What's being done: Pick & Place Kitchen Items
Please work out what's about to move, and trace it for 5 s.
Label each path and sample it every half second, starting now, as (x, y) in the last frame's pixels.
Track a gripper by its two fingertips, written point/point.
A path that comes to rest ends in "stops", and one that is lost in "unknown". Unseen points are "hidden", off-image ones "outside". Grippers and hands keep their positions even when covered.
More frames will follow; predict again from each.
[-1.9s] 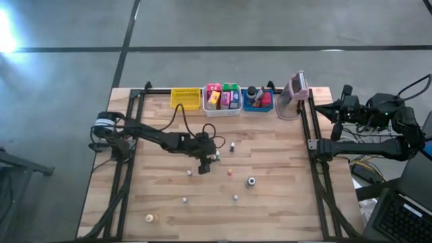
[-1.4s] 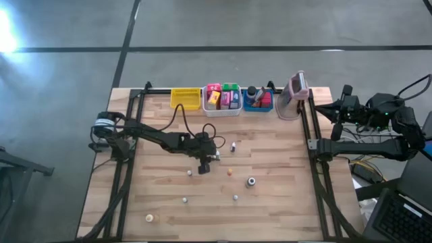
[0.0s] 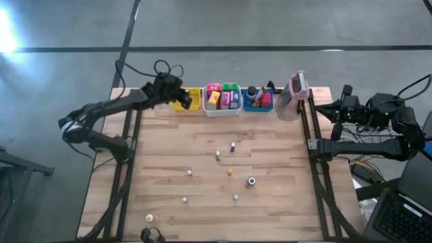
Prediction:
robot's left gripper: (186, 91)/(189, 92) (192, 90)/(195, 92) (193, 92)/(196, 93) (194, 93)/(196, 95) (193, 94)/(196, 95) (194, 93)/(196, 94) (193, 94)/(196, 95) (194, 94)/(197, 96) (194, 95)/(197, 97) (194, 93)/(199, 96) (193, 88)/(197, 91)

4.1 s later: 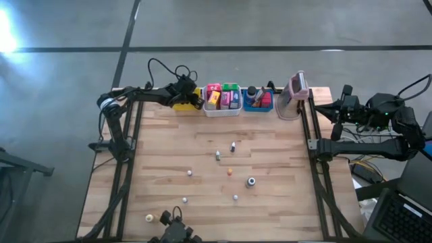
robot's left gripper: (194, 95)/(198, 97) (194, 93)/(198, 96) (192, 86)/(196, 89) (195, 106)/(197, 111) (192, 142)/(191, 149) (187, 152)/(186, 159) (185, 159)/(183, 166) (187, 162)/(185, 172) (188, 167)/(186, 176) (190, 168)/(189, 177) (191, 169)/(189, 177)

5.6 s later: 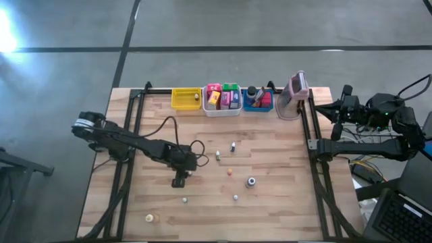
small white-capped bottle: (190, 173) (190, 172) (188, 155) (186, 103) hidden hidden hidden hidden hidden hidden hidden
robot's left gripper: (191, 170)/(190, 176) (190, 171)/(190, 174) (189, 153)/(189, 156) (186, 102)/(188, 105) (189, 95)/(190, 97) (189, 96)/(191, 99) (191, 94)/(193, 97) (190, 95)/(192, 97) (190, 94)/(192, 97) (191, 92)/(194, 96) (186, 91)/(189, 95)

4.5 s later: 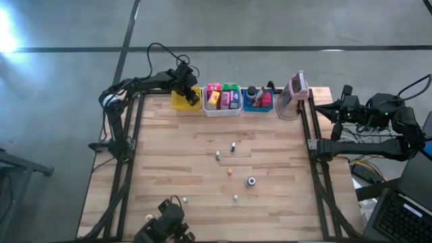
robot's left gripper: (191, 92)/(194, 96) (186, 91)/(189, 95) (187, 118)/(188, 124) (188, 165)/(185, 173) (181, 189)/(178, 197) (183, 193)/(180, 200) (185, 196)/(182, 203) (186, 196)/(184, 203) (187, 197)/(185, 204) (186, 198)/(185, 203) (185, 196)/(184, 200)

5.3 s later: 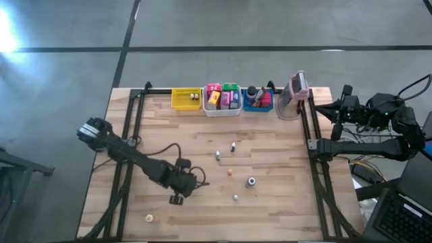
small white-capped bottle: hidden hidden hidden (192, 118) (186, 107) hidden hidden hidden hidden hidden (187, 97)
robot's left gripper: (189, 183)/(189, 186) (197, 156)/(197, 160) (197, 138)/(198, 142) (192, 119)/(194, 122) (186, 106)/(187, 109) (180, 90)/(182, 93) (185, 90)/(186, 93) (186, 94)/(188, 96) (187, 95)/(189, 97) (186, 94)/(189, 98) (185, 89)/(188, 93)

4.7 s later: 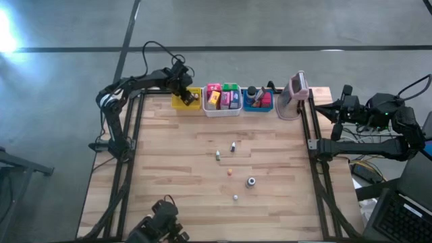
robot's left gripper: (186, 93)/(189, 97) (184, 86)/(188, 90) (197, 105)/(199, 111) (193, 136)/(193, 143) (178, 149)/(178, 156) (177, 149)/(177, 156) (173, 149)/(173, 156) (173, 149)/(173, 156) (173, 149)/(173, 156) (171, 149)/(171, 155) (164, 140)/(165, 146)
robot's right gripper: (313, 108)/(313, 108) (313, 108)/(313, 108) (313, 108)/(313, 108) (313, 108)/(313, 108) (313, 108)/(313, 108) (313, 108)/(313, 108) (312, 109)/(312, 109) (318, 90)/(318, 89) (268, 124)/(268, 124) (243, 137)/(247, 135) (227, 149)/(236, 147)

